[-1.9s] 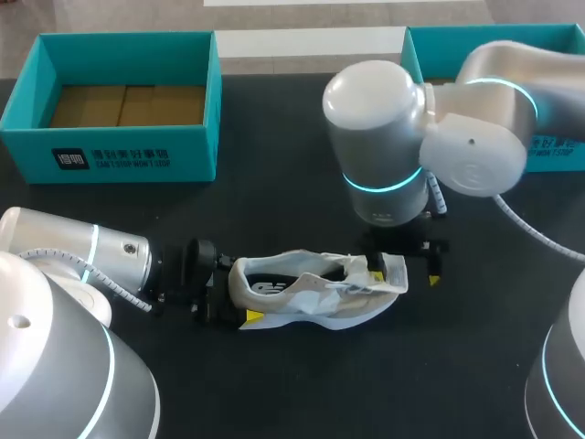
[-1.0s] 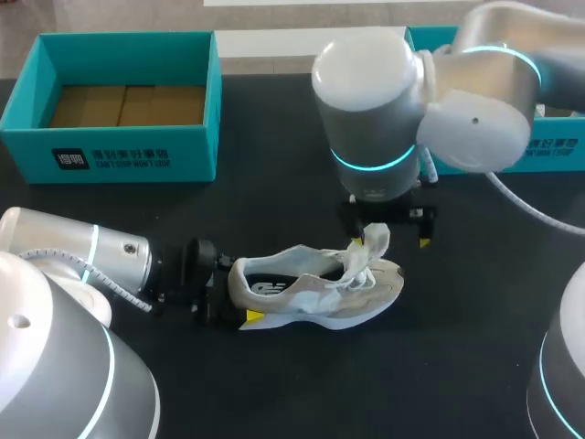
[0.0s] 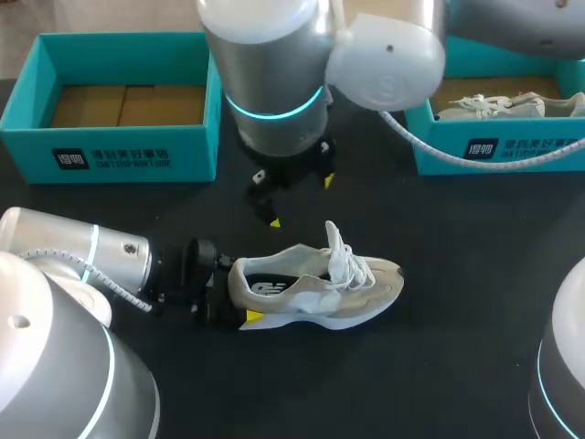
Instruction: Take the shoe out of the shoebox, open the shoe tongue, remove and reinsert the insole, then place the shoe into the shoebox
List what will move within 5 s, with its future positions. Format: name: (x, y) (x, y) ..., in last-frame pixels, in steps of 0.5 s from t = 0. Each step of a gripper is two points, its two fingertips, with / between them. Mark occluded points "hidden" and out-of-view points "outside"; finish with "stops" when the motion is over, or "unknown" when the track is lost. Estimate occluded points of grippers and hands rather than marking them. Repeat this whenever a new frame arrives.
black insole with white logo: (313, 288) (313, 288) (313, 288) (313, 288) (313, 288) (313, 288) (313, 288) (313, 288) (313, 287) (315, 280) (306, 271)
robot's right gripper: (278, 225)/(320, 190) (282, 233)/(290, 220) (284, 226)/(284, 226) (284, 252)/(284, 252) (287, 276)/(287, 276) (297, 284)/(297, 284) (292, 288)/(294, 274) (293, 295)/(293, 292) (297, 288)/(297, 287) (317, 271)/(317, 270) (300, 258)/(300, 258)

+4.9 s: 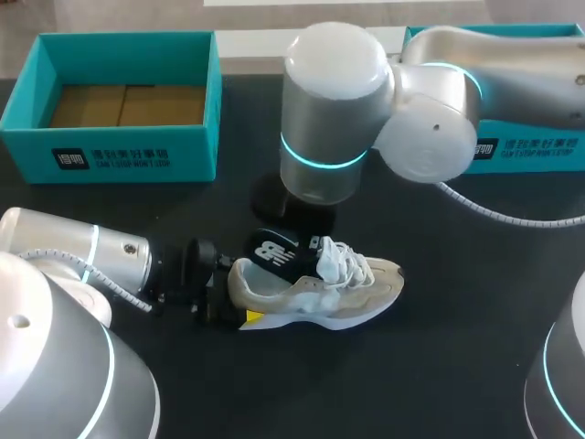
black insole with white logo: (310, 273) (292, 262) (284, 264) (284, 264) (284, 264) (284, 264) (284, 264) (284, 264) (284, 264) (278, 261) (259, 227)
robot's right gripper: (306, 262)/(306, 261) (281, 242)/(281, 242) (268, 249)/(268, 249) (262, 259)/(266, 240) (265, 253)/(275, 229) (256, 247)/(265, 226) (262, 260)/(263, 244) (254, 260)/(255, 251) (250, 263)/(251, 257) (245, 254)/(245, 254) (223, 206)/(224, 206)

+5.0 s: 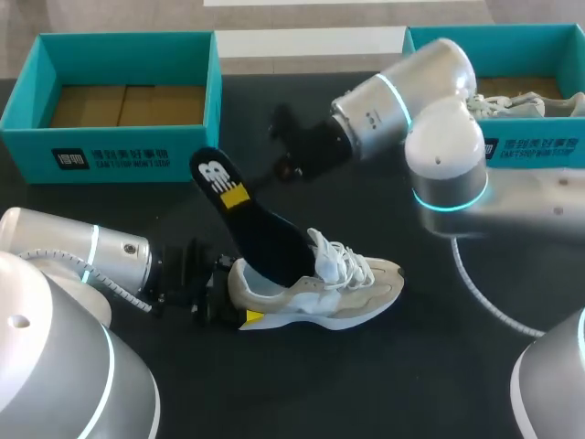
black insole with white logo: (259, 227) (241, 206) (242, 208) (266, 172) (290, 144) (306, 123) (339, 120) (349, 122) (336, 133) (344, 143) (351, 153)
robot's right gripper: (223, 206)/(224, 206) (217, 179)/(217, 179) (218, 180)/(218, 180) (243, 134)/(243, 135) (265, 99)/(265, 100) (276, 80)/(276, 81) (314, 63)/(314, 64) (327, 67)/(327, 68) (302, 81)/(303, 82) (304, 99)/(304, 100) (324, 105)/(324, 106)

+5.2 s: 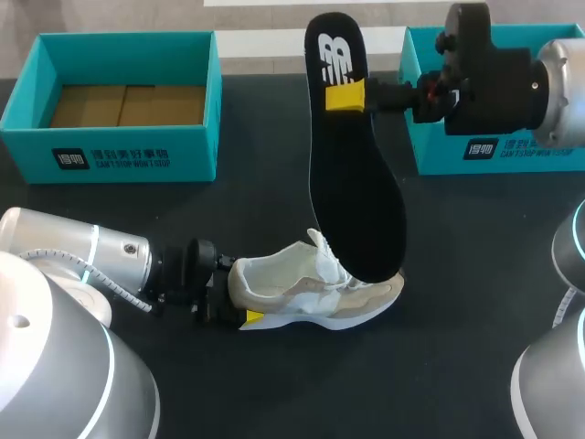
robot's left gripper: (259, 282)/(262, 318) (259, 283)/(261, 323) (257, 277)/(260, 318) (255, 275)/(257, 318) (249, 260)/(252, 300) (248, 263)/(250, 304) (246, 255)/(249, 298) (254, 249)/(258, 290) (281, 240)/(286, 277) (298, 263)/(300, 275) (303, 280)/(303, 281)

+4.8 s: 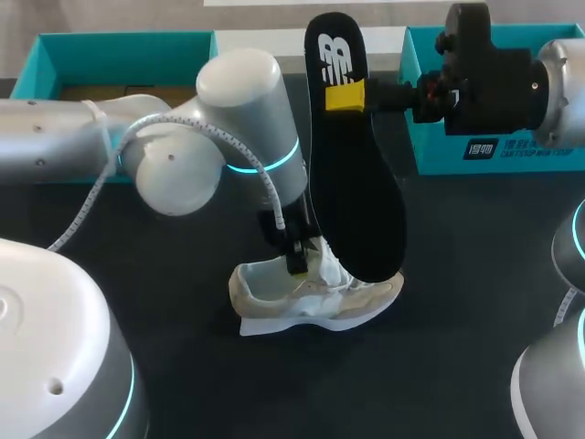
white and beige sneaker: (315, 290) (305, 279) (295, 271) (288, 266) (289, 268) (291, 279) (290, 286) stops
black insole with white logo: (354, 157) (354, 157) (354, 157) (354, 157) (354, 157) (354, 157) (354, 157) (358, 152) (365, 144) (372, 135) (404, 136)
robot's left gripper: (300, 272)/(302, 279) (299, 272)/(299, 274) (288, 249)/(287, 250) (288, 250)/(286, 250) (297, 251)/(295, 250) (304, 267)/(302, 266) (305, 278)/(304, 277) (324, 267)/(295, 257) (337, 214)/(293, 208) (337, 153)/(288, 152) (325, 120)/(270, 127)
robot's right gripper: (325, 105)/(325, 106) (325, 105)/(325, 106) (325, 105)/(325, 106) (325, 105)/(325, 106) (325, 105)/(325, 106) (325, 105)/(325, 106) (325, 105)/(325, 106) (325, 105)/(325, 106) (325, 105)/(325, 106) (349, 74)/(349, 74) (395, 84)/(395, 85)

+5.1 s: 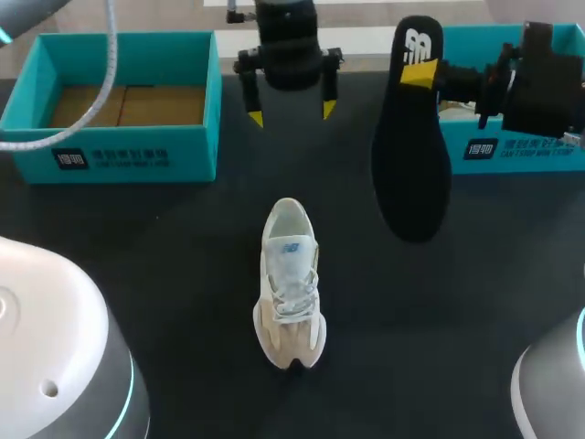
black insole with white logo: (411, 136) (411, 128) (405, 128) (390, 123) (377, 123) (344, 133) (311, 137) (300, 135) (279, 137) (267, 137) (261, 138)
robot's left gripper: (319, 118)/(264, 126) (305, 107)/(252, 121) (304, 112)/(256, 135) (297, 91)/(261, 128) (283, 88)/(267, 135) (293, 111)/(286, 155) (308, 127)/(308, 150) (311, 135)/(311, 138) (290, 138)/(291, 141) (280, 136)/(280, 139) (263, 141)/(264, 144)
robot's right gripper: (402, 81)/(402, 82) (402, 75)/(402, 77) (399, 85)/(399, 86) (387, 80)/(387, 82) (378, 77)/(378, 79) (344, 95)/(344, 97) (313, 95)/(314, 97) (299, 95)/(299, 97) (305, 91)/(308, 129) (336, 87)/(337, 138) (375, 103)/(369, 147)

